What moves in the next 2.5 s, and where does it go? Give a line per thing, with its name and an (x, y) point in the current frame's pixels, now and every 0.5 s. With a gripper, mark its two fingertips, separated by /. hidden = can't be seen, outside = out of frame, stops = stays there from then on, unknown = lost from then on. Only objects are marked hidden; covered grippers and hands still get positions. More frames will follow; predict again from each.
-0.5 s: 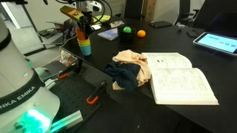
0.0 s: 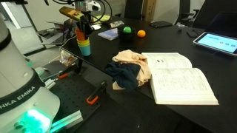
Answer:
orange plastic cup: (81, 36) (83, 40) stops
gripper: (87, 39)/(86, 39) (88, 40)/(83, 38) (89, 41)/(82, 38) (90, 40)/(79, 36) (98, 30)/(86, 27) (104, 16)/(91, 16)

